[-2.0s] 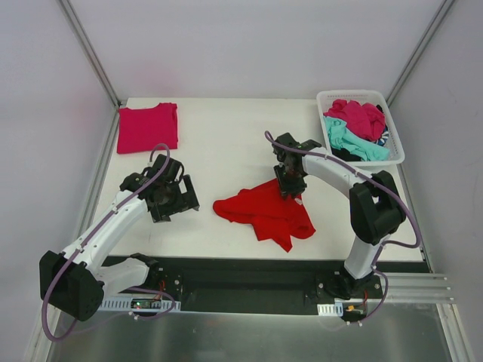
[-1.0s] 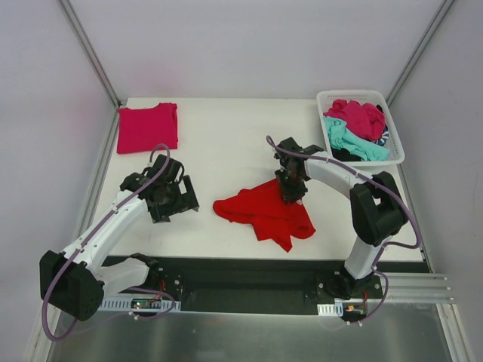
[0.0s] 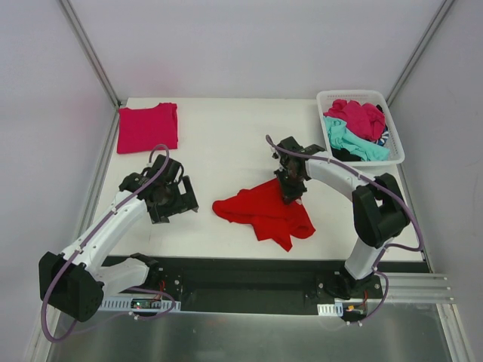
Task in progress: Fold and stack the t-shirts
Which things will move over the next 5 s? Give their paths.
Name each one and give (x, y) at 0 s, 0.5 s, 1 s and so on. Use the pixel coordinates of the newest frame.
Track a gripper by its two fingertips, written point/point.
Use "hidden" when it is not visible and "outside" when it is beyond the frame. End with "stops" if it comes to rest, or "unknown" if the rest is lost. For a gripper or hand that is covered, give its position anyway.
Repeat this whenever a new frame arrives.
red t-shirt: (269, 210) (269, 210) (269, 210) (269, 210) (269, 210) (269, 210) (270, 203) (277, 170) (325, 187) (284, 193) (265, 205)
robot's left gripper: (169, 219)/(196, 209) (169, 215)/(195, 205) (167, 216)/(194, 206) (167, 216)/(194, 206) (167, 216)/(194, 206) (167, 216)/(194, 207) (167, 216)/(194, 207) (168, 216)/(195, 207) (168, 216)/(195, 206) (167, 215)/(194, 206) (151, 219)/(175, 203)
robot's right gripper: (285, 203)/(287, 203) (288, 184)/(288, 184) (295, 180)/(301, 179) (294, 197)/(300, 196) (290, 202)/(295, 201) (287, 207)/(292, 206) (289, 205)/(289, 205) (294, 130)/(294, 130) (372, 136)/(372, 136) (264, 151)/(264, 151) (292, 161)/(292, 161)

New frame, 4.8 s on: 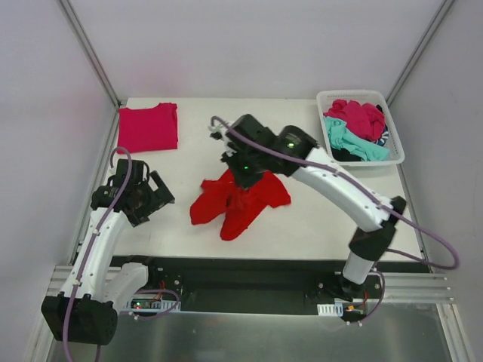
red t-shirt: (239, 200) (316, 214) (269, 203) (258, 203) (264, 203) (278, 201) (282, 202) (282, 204) (282, 204) (282, 204) (283, 196)
robot's left gripper: (149, 217)/(173, 201) (155, 220)/(178, 204) (155, 220)/(178, 205) (156, 220)/(179, 205) (158, 219)/(182, 206) (158, 218)/(183, 205) (163, 220)/(189, 209) (166, 219)/(192, 208) (167, 219)/(192, 208) (167, 219)/(193, 208) (171, 220)/(197, 210)
robot's right gripper: (238, 182)/(238, 182) (353, 166)/(353, 166) (248, 167)/(248, 167) (269, 158)/(269, 158) (308, 168)/(308, 168) (345, 168)/(345, 168) (315, 172)/(337, 174) (287, 179)/(297, 177) (287, 191)/(293, 190) (289, 192)/(289, 192) (293, 136)/(293, 136)

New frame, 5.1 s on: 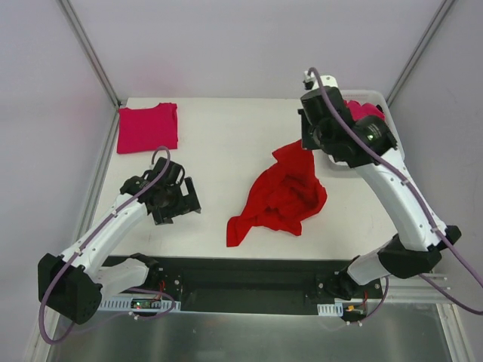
red t-shirt: (284, 194) (283, 202) stops
robot's right gripper: (309, 135)/(309, 135) (309, 177)/(309, 177) (266, 196)/(266, 196) (263, 195)/(271, 192) (264, 216)/(269, 213) (262, 230)/(267, 228) (257, 230)/(261, 228) (261, 227)/(265, 225) (263, 223)/(268, 220) (263, 222)/(267, 220) (260, 227)/(264, 224)

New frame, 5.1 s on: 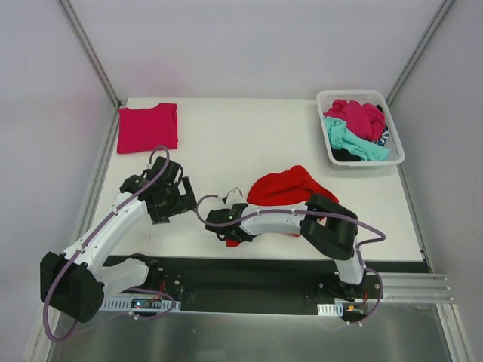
robot's left gripper: (169, 219)/(196, 210) (169, 220)/(195, 210) (169, 220)/(195, 210) (169, 220)/(195, 210) (169, 220)/(195, 211) (169, 220)/(196, 211) (170, 220)/(196, 211) (170, 221)/(197, 212) (173, 222)/(200, 214) (195, 223)/(222, 218) (205, 219)/(233, 215)
robot's right gripper: (259, 226)/(263, 224) (263, 221)/(266, 219) (263, 223)/(266, 221) (260, 225)/(264, 223) (260, 226)/(264, 224) (262, 223)/(265, 221) (265, 221)/(268, 219) (269, 218)/(269, 218) (265, 203)/(265, 203) (305, 176)/(305, 176) (354, 143)/(354, 143)

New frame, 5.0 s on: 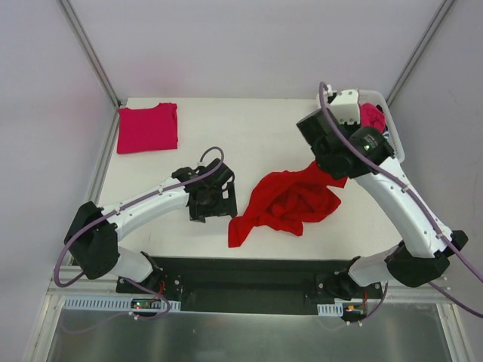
red t-shirt: (288, 201) (293, 201) (297, 201) stops
robot's left gripper: (206, 219)/(233, 216) (206, 220)/(234, 216) (214, 226)/(242, 226) (208, 224)/(234, 233) (213, 230)/(237, 241) (227, 239)/(247, 249) (229, 239)/(247, 248) (226, 236)/(241, 242) (230, 238)/(239, 242) (232, 239)/(236, 241) (229, 241)/(229, 241)
robot's right gripper: (356, 141)/(356, 141) (384, 131)/(384, 131) (378, 147)/(378, 147) (375, 155)/(375, 155) (371, 157)/(371, 157) (370, 157)/(370, 157) (367, 158)/(367, 158) (364, 163)/(364, 163) (366, 166)/(366, 166) (366, 168)/(366, 168) (364, 172)/(364, 172)

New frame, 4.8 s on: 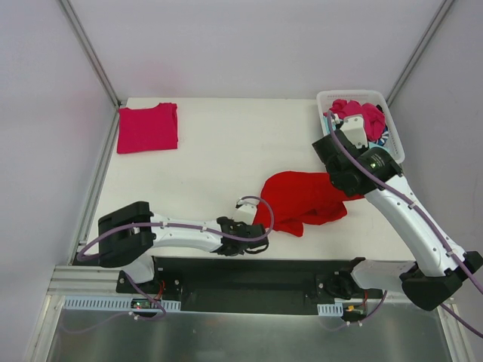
red t-shirt: (299, 202) (298, 204) (265, 203) (274, 197) (268, 197) (262, 196) (256, 194) (251, 188) (246, 183) (252, 188) (249, 196)
robot's left gripper: (231, 241)/(231, 241) (229, 217)/(230, 217) (198, 162)/(198, 162) (168, 163)/(169, 163) (163, 169)/(164, 169) (147, 156)/(148, 156) (141, 150)/(142, 150) (118, 146)/(119, 146) (119, 138)/(120, 138) (119, 155)/(120, 154) (98, 164)/(99, 164)
robot's right gripper: (366, 169)/(366, 169) (349, 184)/(349, 184) (366, 148)/(366, 148) (424, 157)/(424, 157) (421, 161)/(421, 161) (432, 160)/(432, 160) (371, 144)/(371, 144) (402, 149)/(402, 149) (396, 140)/(396, 140) (411, 151)/(411, 151) (429, 164)/(429, 164)

